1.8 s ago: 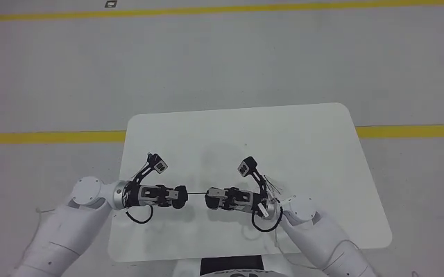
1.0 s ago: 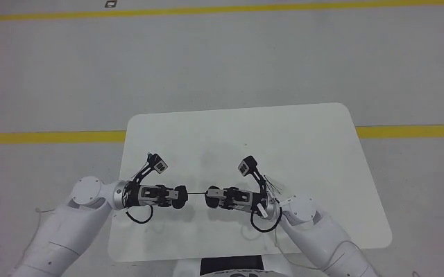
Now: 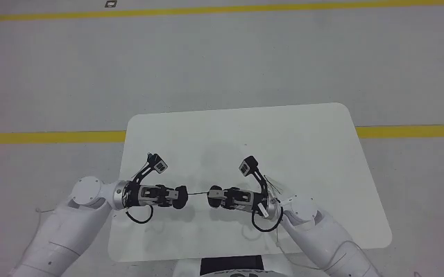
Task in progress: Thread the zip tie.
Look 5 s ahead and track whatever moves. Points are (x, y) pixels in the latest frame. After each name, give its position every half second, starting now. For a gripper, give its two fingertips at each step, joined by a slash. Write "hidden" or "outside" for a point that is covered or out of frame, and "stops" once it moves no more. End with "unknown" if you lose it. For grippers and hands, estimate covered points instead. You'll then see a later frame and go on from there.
black zip tie: (194, 194) (193, 193) (191, 194) (189, 196) (187, 198) (186, 199) (185, 201) (184, 203) stops
robot's left gripper: (187, 198)/(187, 197) (190, 203)/(180, 191) (193, 204)/(182, 191) (194, 205)/(183, 193) (196, 205)/(188, 197) (196, 206)/(190, 199) (195, 206)/(190, 200) (194, 209)/(191, 205) (194, 210)/(193, 208) stops
robot's right gripper: (207, 195)/(207, 195) (205, 194)/(205, 195) (203, 193)/(203, 193) (201, 196)/(201, 196) (200, 199)/(199, 199) (197, 201)/(197, 202) (197, 204)/(197, 205) (197, 207)/(197, 207) (197, 208)/(197, 208) stops

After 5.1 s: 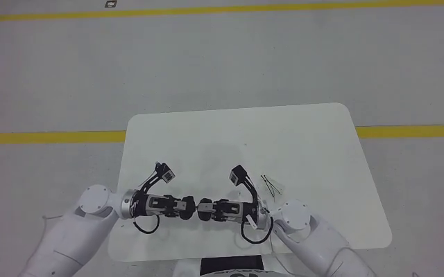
black zip tie: (183, 206) (182, 207) (184, 198) (174, 176) (171, 166) (171, 161) stops
robot's left gripper: (195, 208)/(195, 208) (194, 211)/(193, 210) (196, 203)/(196, 203) (185, 179)/(185, 179) (183, 163)/(183, 163) stops
robot's right gripper: (196, 209)/(197, 209) (213, 196)/(212, 208) (214, 195)/(213, 209) (214, 195)/(213, 209) (214, 195)/(213, 209) (215, 199)/(225, 203) (216, 217)/(240, 205) (228, 214)/(258, 190) (233, 201)/(266, 186) (235, 202)/(268, 188) (243, 199)/(275, 187)

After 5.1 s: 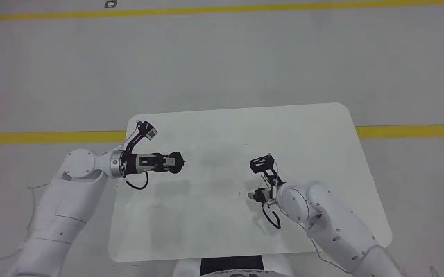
black zip tie: (171, 161) (171, 161) (171, 161) (171, 161) (171, 161) (171, 161) (170, 158) (170, 153) (173, 150) (177, 146) (178, 145)
black zip tie: (268, 186) (268, 186) (268, 186) (268, 186) (267, 186) (263, 180) (248, 166) (233, 151) (223, 143) (213, 135) (211, 134)
robot's left gripper: (183, 163)/(183, 163) (183, 163)/(183, 163) (183, 163)/(183, 163) (183, 163)/(183, 163) (183, 163)/(183, 163) (183, 163)/(183, 163) (183, 162)/(183, 162) (180, 150)/(180, 150) (179, 153)/(179, 152) (188, 146)/(188, 146) (188, 145)/(188, 145)
robot's right gripper: (246, 198)/(275, 187) (256, 194)/(271, 189) (260, 191)/(269, 188) (262, 190)/(269, 187) (267, 188)/(267, 188) (263, 187)/(263, 187) (253, 174)/(253, 174) (225, 151)/(225, 151) (221, 139)/(221, 139) (208, 134)/(208, 134) (208, 134)/(208, 134)

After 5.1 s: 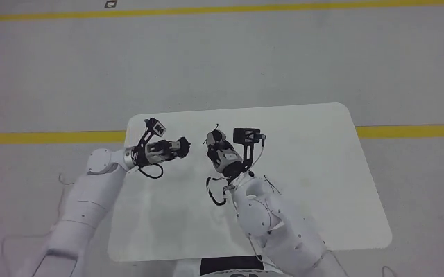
black zip tie: (211, 134) (211, 134) (211, 134) (211, 134) (210, 134) (206, 138) (201, 142) stops
robot's left gripper: (188, 145)/(188, 145) (189, 146)/(189, 145) (196, 151)/(195, 150) stops
robot's right gripper: (208, 134)/(208, 134) (208, 134)/(208, 134) (208, 134)/(208, 134) (208, 134)/(208, 134) (208, 135)/(208, 135) (200, 138)/(201, 138) stops

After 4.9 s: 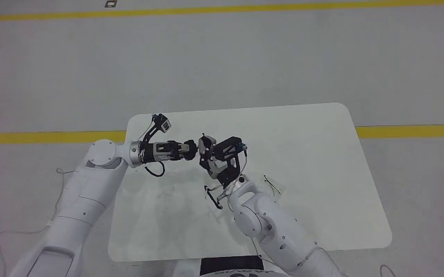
robot's right gripper: (199, 140)/(199, 140) (200, 141)/(200, 140) (198, 142)/(198, 142) (198, 143)/(199, 143) (198, 141)/(199, 141) (199, 142)/(199, 142) (198, 143)/(198, 143) (188, 146)/(212, 134) (198, 140)/(198, 139) (196, 142)/(197, 142) (197, 143)/(197, 143)

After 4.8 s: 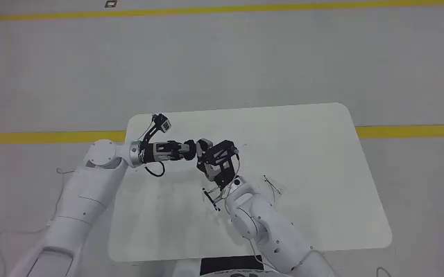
black zip tie: (185, 148) (185, 148) (182, 147) (178, 146) (176, 146) (176, 147) (175, 148) (173, 149) (171, 148) stops
black zip tie: (198, 148) (197, 148) (194, 146) (189, 143) (186, 142) (185, 143) (184, 144) (182, 144) (180, 144) (178, 143) (176, 142)
robot's left gripper: (196, 149)/(196, 149) (196, 149)/(196, 149) (196, 149)/(196, 149) (188, 145)/(188, 144) (185, 142)/(185, 142) (181, 141)/(181, 141) (186, 148)/(186, 147) (185, 151)/(185, 150) (179, 148)/(179, 147) (181, 149)/(180, 149) (177, 148)/(177, 148)
robot's right gripper: (196, 143)/(197, 143) (189, 146)/(205, 137) (179, 161)/(217, 137) (195, 154)/(217, 152) (199, 153)/(212, 161) (209, 147)/(202, 169) (221, 138)/(199, 168) (223, 133)/(198, 164) (227, 132)/(195, 165) (226, 133)/(193, 167) (220, 135)/(186, 171)

